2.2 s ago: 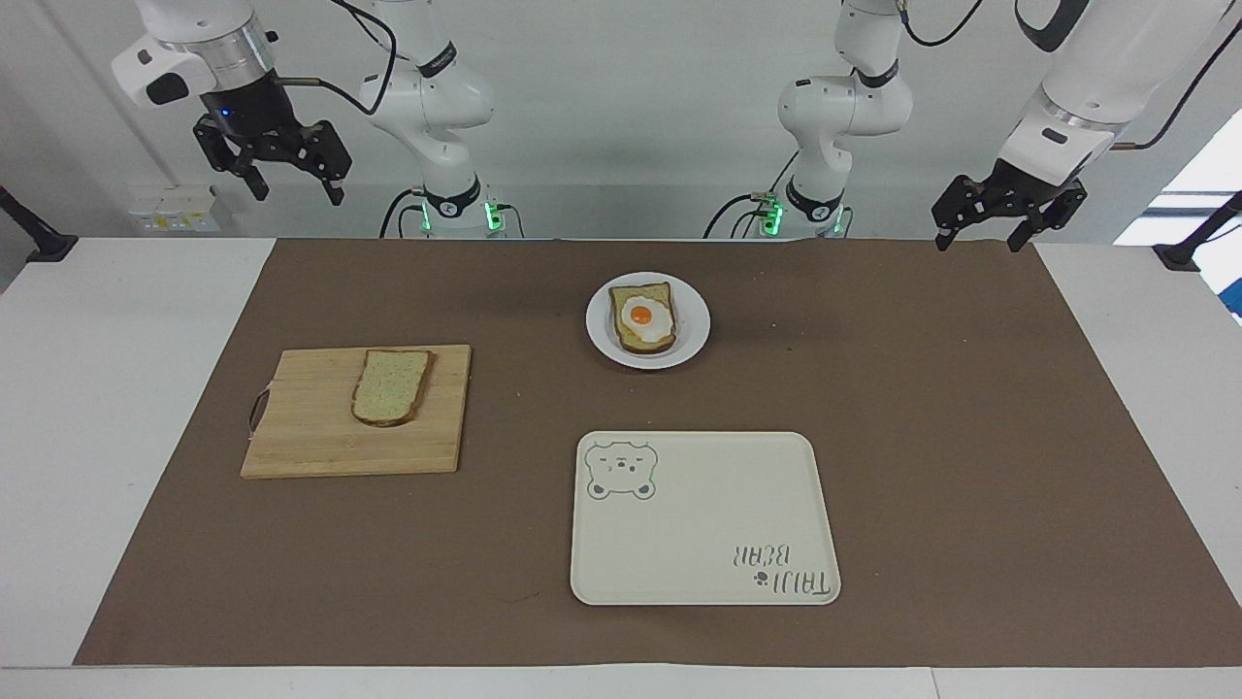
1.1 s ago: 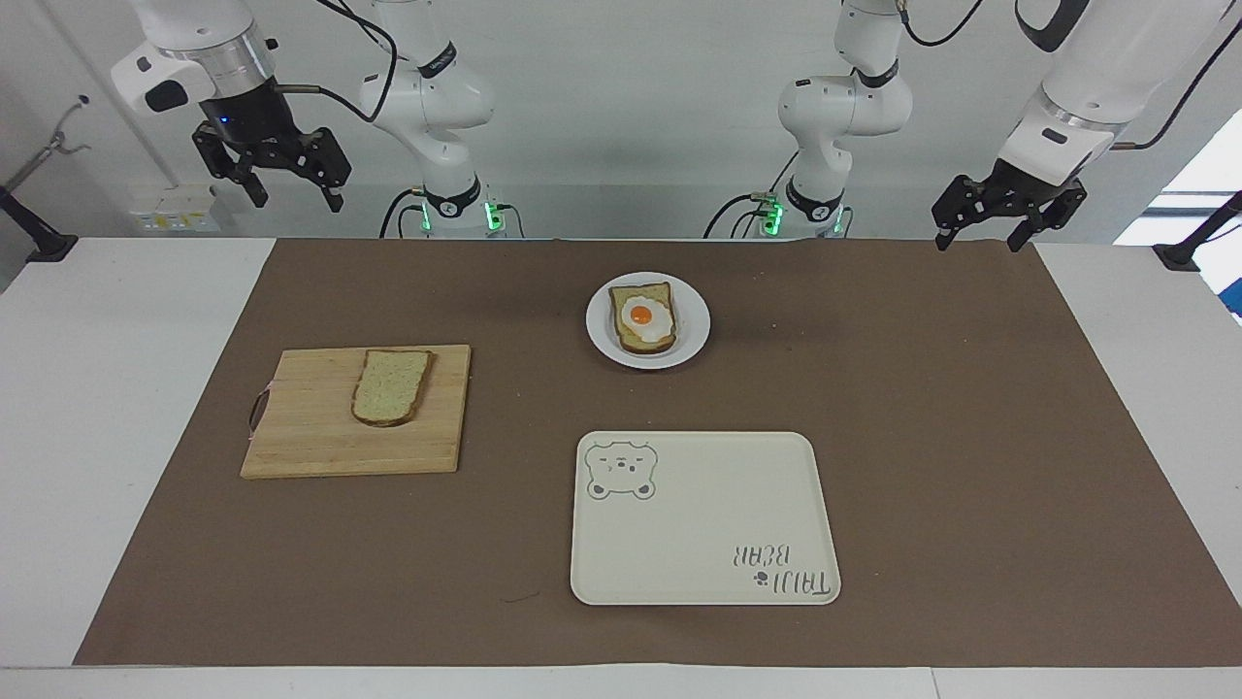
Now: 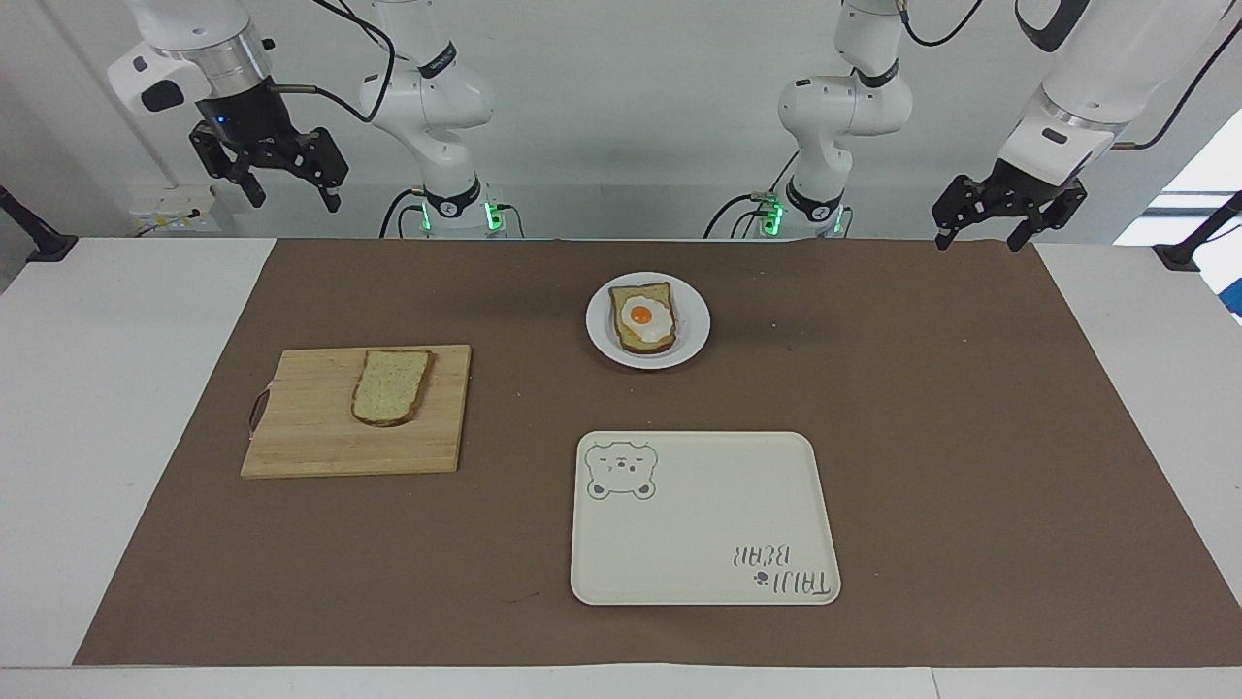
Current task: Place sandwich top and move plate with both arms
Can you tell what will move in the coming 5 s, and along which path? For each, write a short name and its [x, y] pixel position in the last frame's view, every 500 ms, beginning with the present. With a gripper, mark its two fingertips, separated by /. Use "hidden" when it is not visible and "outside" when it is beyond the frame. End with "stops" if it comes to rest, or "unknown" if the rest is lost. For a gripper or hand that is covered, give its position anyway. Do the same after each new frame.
robot's right gripper: [262, 201]/[333, 207] [260, 201]/[329, 207] [260, 200]/[330, 206] [261, 200]/[330, 206] [261, 200]/[330, 206] [261, 201]/[331, 206] [262, 202]/[331, 208] [273, 242]/[340, 248] [296, 305]/[359, 310] [313, 367]/[372, 368] [331, 385]/[385, 382]

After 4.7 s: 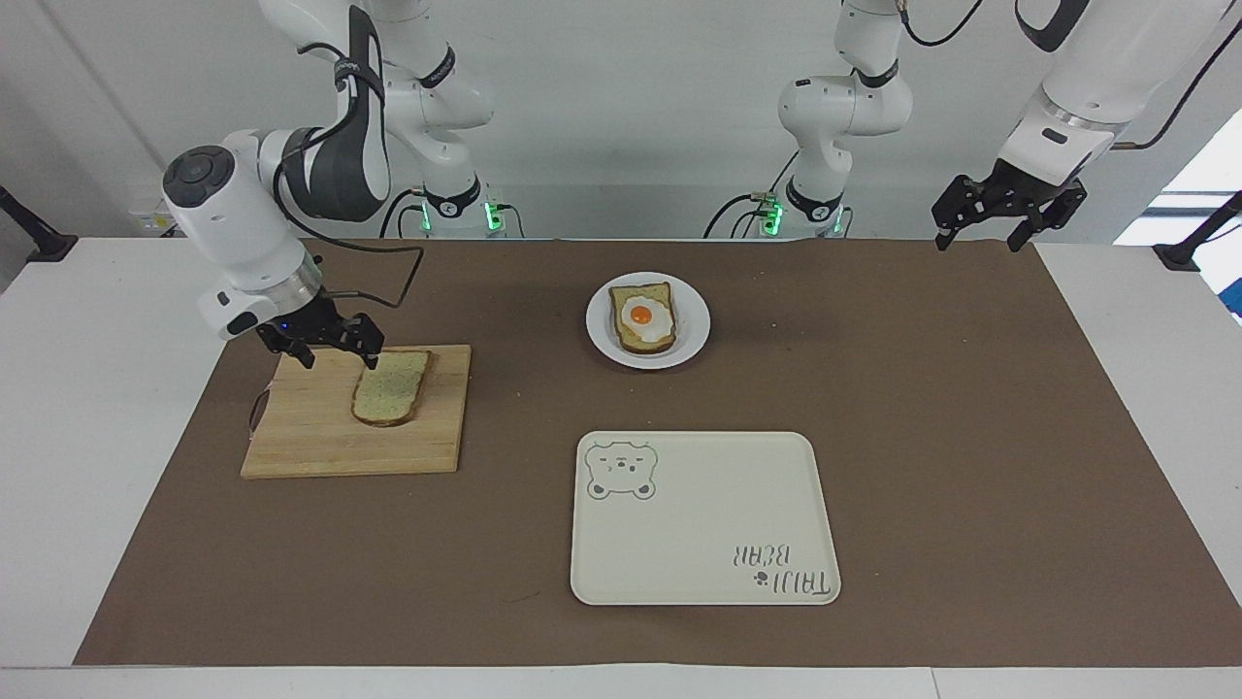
plain bread slice: [392, 386] [392, 386] [392, 386] [392, 386] [392, 386] [394, 386] [394, 386] [394, 384] [397, 360] [421, 341] [467, 337]
robot's right gripper: [328, 378]/[384, 377] [327, 390]/[379, 386] [334, 401]/[385, 396] [340, 402]/[379, 398] [353, 403]/[380, 400] [361, 403]/[371, 402] [363, 402]/[368, 402] [360, 393]/[366, 392] [368, 363]/[374, 361] [388, 352]/[393, 350] [436, 346]/[441, 345]

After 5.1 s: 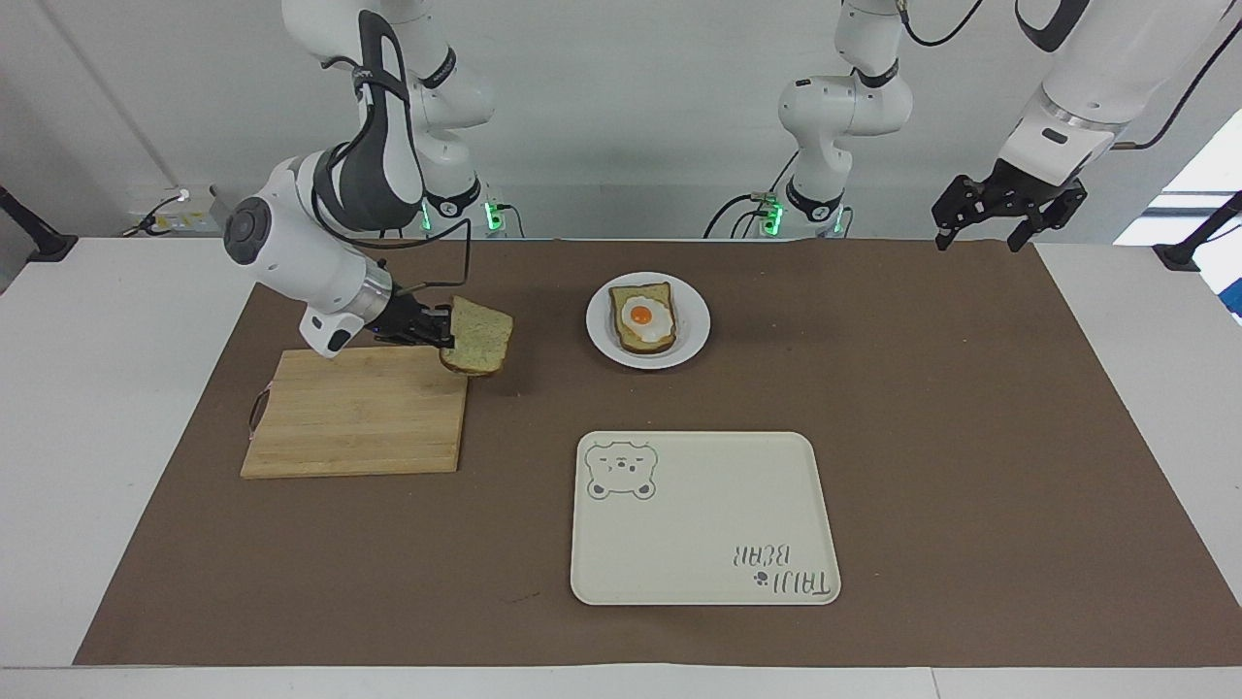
plain bread slice: [475, 336] [524, 321] [580, 299] [631, 290] [649, 289] [649, 295] [649, 304] stops
robot's left gripper: [944, 245]/[1011, 245] [944, 245]/[1011, 245] [944, 245]/[1011, 245] [944, 245]/[1011, 245] [944, 245]/[1011, 245] [944, 245]/[1011, 245] [944, 245]/[1011, 245] [944, 245]/[1011, 245] [944, 245]/[1011, 245] [935, 242]/[1002, 244] [895, 245]/[956, 255]
robot's right gripper: [444, 345]/[450, 344] [500, 328]/[505, 327] [551, 308]/[556, 306] [600, 297]/[605, 296] [624, 294]/[629, 292] [623, 307]/[628, 305] [628, 319]/[633, 317] [613, 332]/[628, 327] [535, 358]/[585, 344] [450, 357]/[506, 349] [402, 339]/[462, 334]

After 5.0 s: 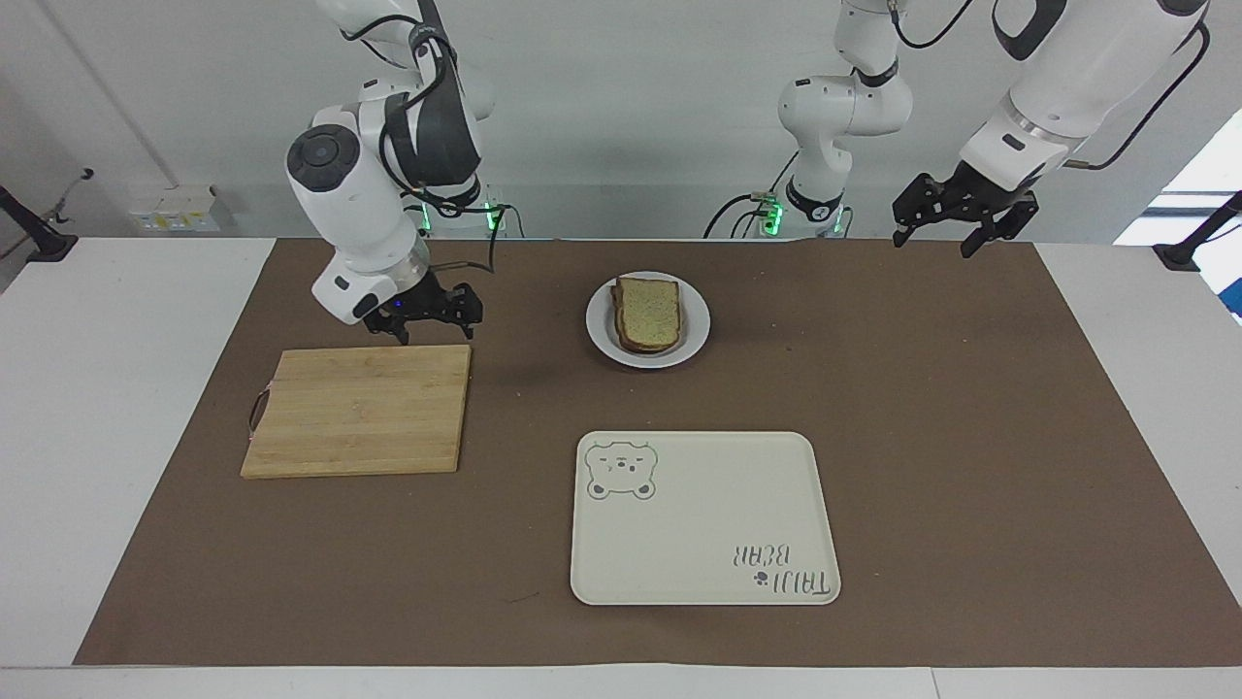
robot's left gripper: [900, 243]/[962, 252] [847, 274]/[904, 291] [806, 288]/[856, 310] [755, 303]/[798, 327] [729, 310]/[764, 333] [702, 303]/[733, 325] [696, 303]/[722, 327] [691, 316]/[707, 333] [696, 324]/[697, 325] [698, 323]/[699, 324] [718, 332]/[719, 334]
robot's right gripper: [409, 341]/[468, 335] [352, 314]/[413, 313] [311, 298]/[373, 301] [274, 263]/[341, 266] [259, 226]/[330, 230] stops

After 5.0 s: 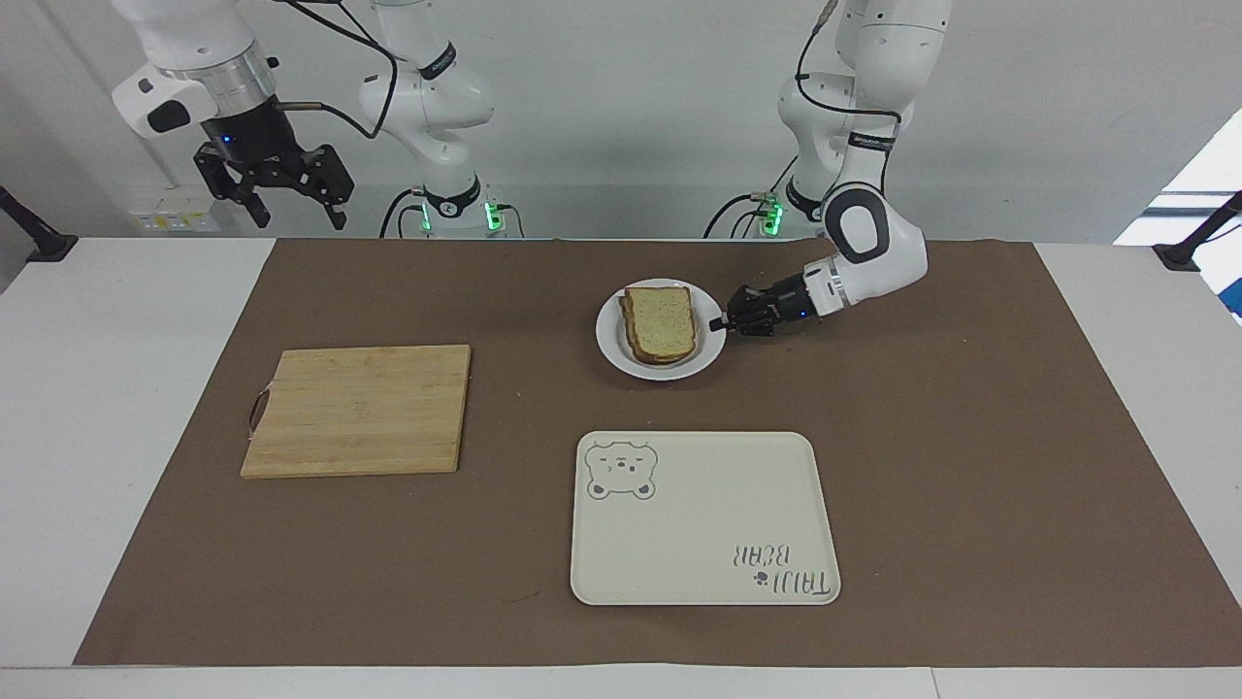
plain bread slice: [662, 322] [689, 341] [703, 370] [706, 416] [706, 444] [703, 469] [702, 483] stops
white round plate: [660, 328] [687, 348] [701, 377] [705, 424] [706, 452] [703, 477] [702, 491] stops
bread slice with fried egg: [656, 328] [683, 347] [697, 375] [702, 422] [701, 450] [697, 475] [697, 489] stops
robot's left gripper: [716, 332]/[717, 333] [741, 345]/[741, 347] [765, 386]/[766, 388] [768, 443]/[769, 445] [764, 466]/[765, 467] [764, 473]/[765, 474] [760, 483]/[764, 486] [778, 478]/[798, 495] [810, 461]/[837, 475] [859, 440]/[907, 445] [925, 392]/[985, 389]

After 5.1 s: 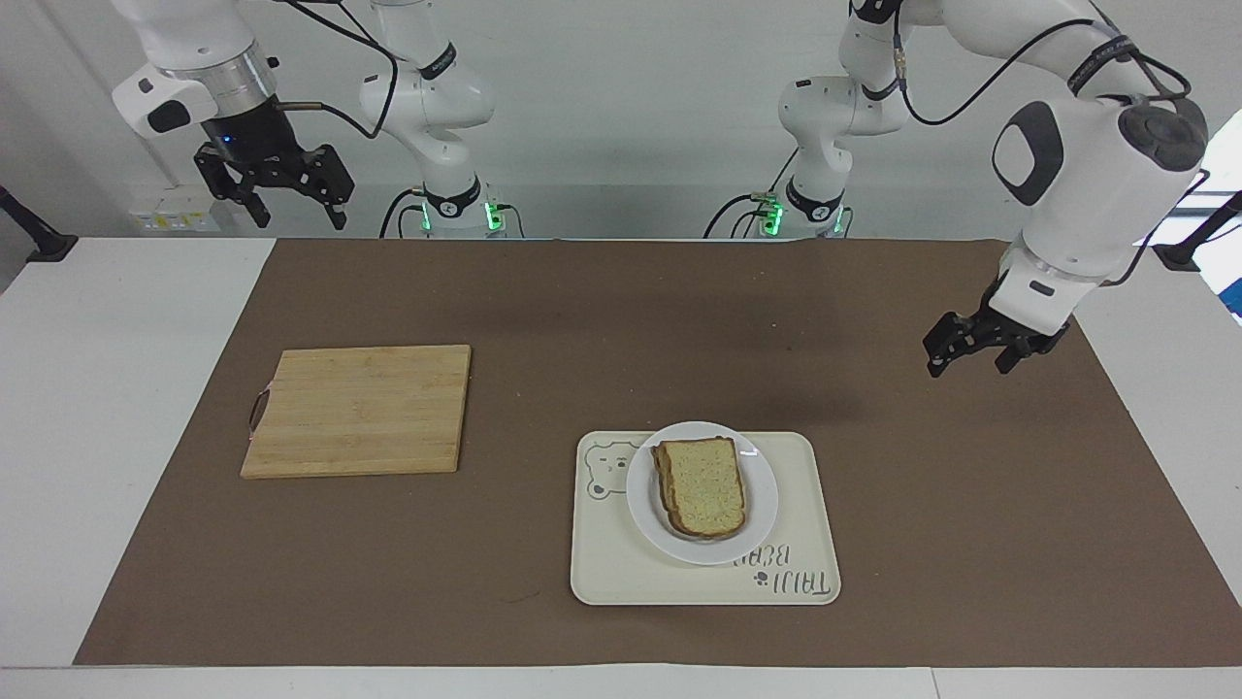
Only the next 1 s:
robot's left gripper: [934, 374]/[996, 371] [953, 289]/[1019, 284] [962, 275]/[1030, 272]

